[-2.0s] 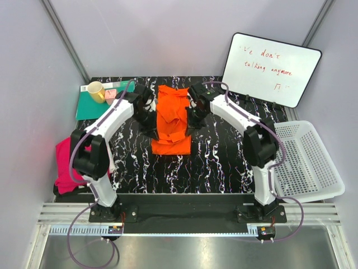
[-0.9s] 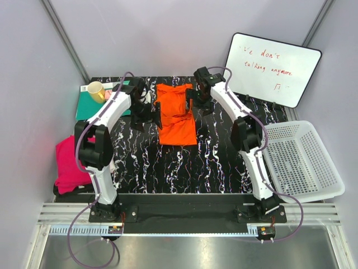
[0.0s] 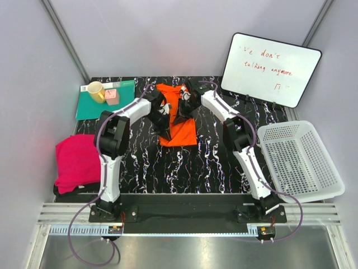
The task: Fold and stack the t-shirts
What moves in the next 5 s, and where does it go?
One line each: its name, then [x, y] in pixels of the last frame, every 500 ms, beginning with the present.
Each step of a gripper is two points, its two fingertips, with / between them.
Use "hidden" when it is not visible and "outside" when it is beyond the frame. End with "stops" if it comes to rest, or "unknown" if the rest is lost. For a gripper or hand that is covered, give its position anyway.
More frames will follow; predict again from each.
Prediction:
orange t-shirt: [176, 115] [175, 118] [175, 118] [175, 118] [175, 118] [180, 122] [180, 125] [183, 116] [185, 110] [186, 105] [186, 105]
robot's left gripper: [171, 140]/[171, 140] [168, 146]/[168, 146] [152, 129]/[168, 127] [147, 151]/[162, 145] [159, 148]/[159, 148] [159, 153]/[159, 153] [160, 141]/[160, 141] [165, 114]/[165, 114] [167, 106]/[168, 106] [162, 106]/[173, 100] [155, 107]/[168, 101]
robot's right gripper: [174, 125]/[174, 125] [174, 118]/[174, 118] [183, 97]/[198, 100] [193, 142]/[205, 149] [189, 140]/[192, 142] [193, 150]/[193, 150] [192, 144]/[192, 144] [191, 104]/[191, 104] [191, 102]/[191, 102] [190, 86]/[199, 93] [190, 89]/[190, 89]

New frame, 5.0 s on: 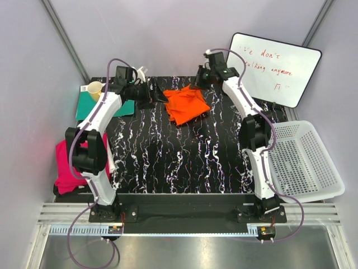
orange t-shirt: [186, 105] [186, 106] [191, 101] [192, 137] [202, 151] [199, 140] [199, 140] [200, 139] [194, 132] [190, 132] [190, 131]
robot's left gripper: [155, 107]/[168, 101] [151, 120]/[165, 115] [149, 124]/[163, 118] [147, 125]/[162, 120] [150, 130]/[165, 126] [171, 133]/[186, 134] [189, 135]/[197, 136] [196, 130]/[196, 130] [182, 116]/[182, 116] [170, 129]/[184, 127] [174, 132]/[174, 132]
robot's right gripper: [190, 89]/[190, 89] [186, 107]/[186, 107] [198, 103]/[198, 103] [192, 139]/[192, 139] [211, 149]/[211, 149] [209, 122]/[209, 122] [231, 123]/[234, 123] [228, 127]/[231, 127] [225, 131]/[227, 131] [222, 132]/[225, 132] [208, 125]/[212, 125]

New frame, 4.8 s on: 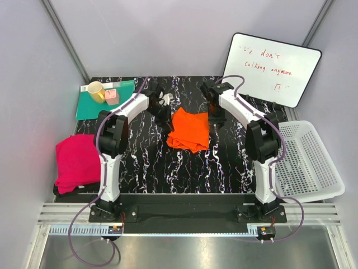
orange t-shirt: [190, 131] [189, 132] [189, 132] [189, 132] [189, 132] [193, 133] [180, 133] [151, 138] [127, 145] [108, 147] [95, 150]
robot's left gripper: [173, 130]/[174, 130] [175, 130]/[175, 130] [176, 134]/[176, 134] [163, 141]/[177, 136] [164, 141]/[178, 137] [177, 139]/[183, 137] [173, 137]/[173, 137] [145, 144]/[145, 144] [118, 147]/[118, 147] [98, 143]/[98, 142] [84, 163]/[84, 162]
robot's right gripper: [214, 129]/[218, 129] [207, 126]/[211, 126] [203, 129]/[208, 129] [199, 131]/[211, 131] [201, 128]/[212, 128] [201, 128]/[213, 128] [202, 126]/[214, 126] [202, 123]/[214, 123] [202, 127]/[213, 127] [200, 130]/[212, 130] [199, 130]/[211, 131]

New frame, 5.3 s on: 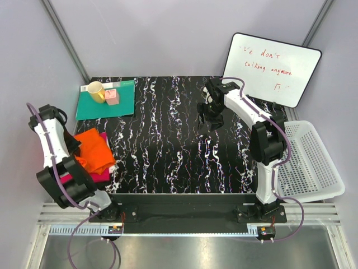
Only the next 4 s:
orange t-shirt: [91, 151] [85, 154] [84, 155] [85, 155] [82, 158] [76, 163] [74, 165] [72, 163] [71, 163]
robot's left gripper: [77, 161]/[77, 160] [60, 177]/[75, 162] [49, 161]/[64, 142] [106, 142]/[106, 142] [103, 148]/[103, 148] [97, 147]/[97, 147] [122, 128]/[123, 127] [139, 127]/[157, 125] [143, 120]/[160, 121]
robot's right gripper: [199, 130]/[211, 131] [199, 130]/[211, 131] [199, 131]/[210, 131] [199, 132]/[210, 133] [199, 133]/[211, 134] [199, 133]/[211, 134] [200, 133]/[212, 134] [206, 128]/[222, 128] [222, 121]/[239, 122]

